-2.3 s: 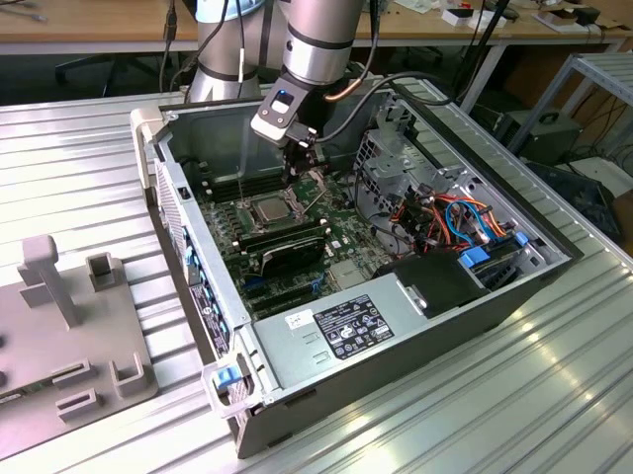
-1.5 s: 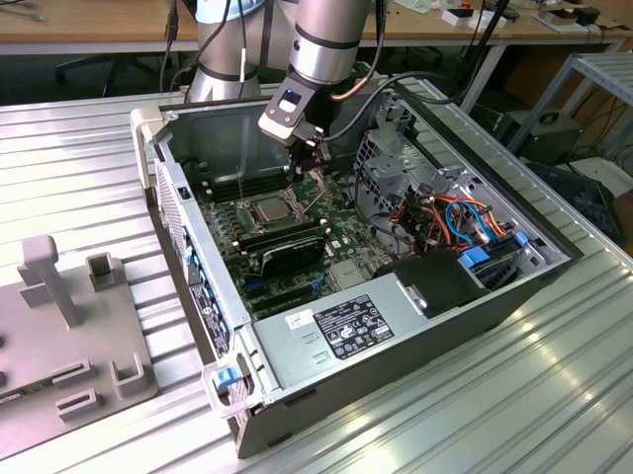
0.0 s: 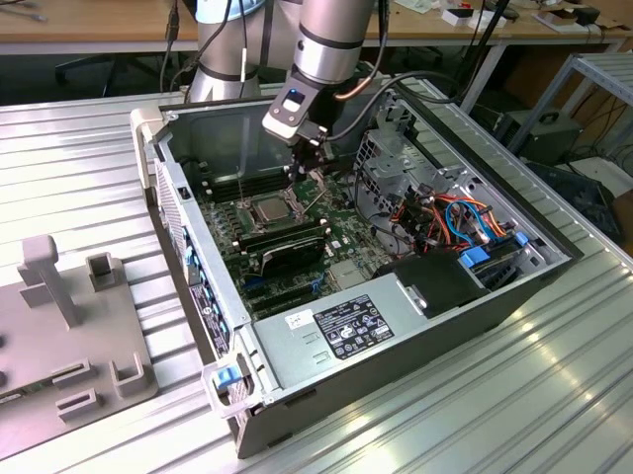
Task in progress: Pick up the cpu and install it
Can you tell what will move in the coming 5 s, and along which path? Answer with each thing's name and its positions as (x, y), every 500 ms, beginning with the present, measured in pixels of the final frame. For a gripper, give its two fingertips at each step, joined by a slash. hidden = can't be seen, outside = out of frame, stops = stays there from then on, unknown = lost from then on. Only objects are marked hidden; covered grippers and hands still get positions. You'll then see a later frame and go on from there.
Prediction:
gripper: (300, 178)/(300, 178) (300, 178)/(300, 177) (301, 178)/(300, 177) (301, 178)/(301, 177) (302, 177)/(302, 177) (303, 177)/(303, 177) (304, 177)/(304, 177) (305, 177)/(304, 177) (307, 176)/(307, 176) (311, 175)/(311, 175) (316, 174)/(316, 174)

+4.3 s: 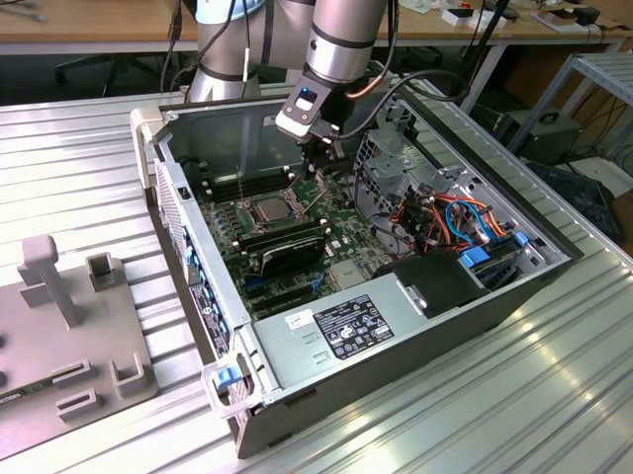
gripper: (309, 176)/(309, 176) (314, 175)/(314, 175) (321, 173)/(321, 173) (325, 172)/(325, 172) (329, 172)/(329, 171) (332, 171)/(332, 171) (332, 173)/(331, 173) stops

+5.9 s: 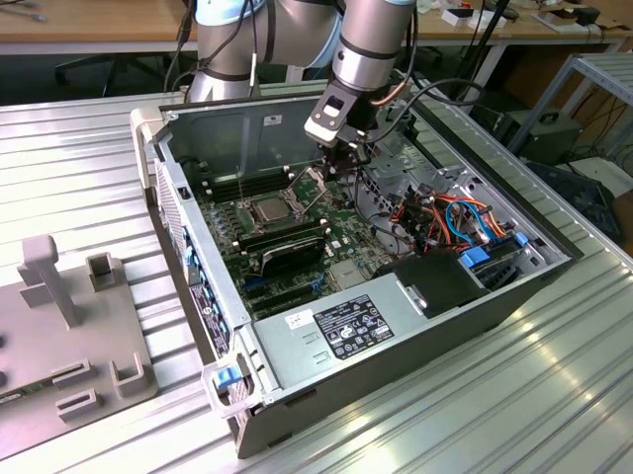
metal CPU socket cover frame: (307, 191) (306, 190) (306, 190) (305, 189) (304, 188) (301, 187) (298, 186) (289, 192) (272, 208) stops
gripper: (329, 177)/(329, 177) (326, 178)/(326, 178) (326, 178)/(326, 178) (324, 179)/(324, 178) (320, 179)/(320, 179) (317, 180)/(317, 180) (311, 181)/(311, 181) (307, 182)/(307, 182) stops

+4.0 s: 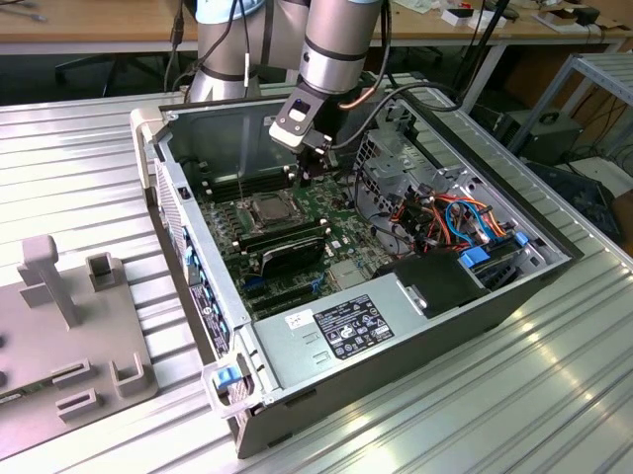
gripper: (304, 183)/(304, 183) (303, 183)/(303, 183) (302, 183)/(302, 183) (302, 183)/(302, 183) (300, 184)/(300, 184) (298, 184)/(298, 184) (295, 185)/(295, 185) (293, 185)/(293, 185) (291, 186)/(290, 186) stops

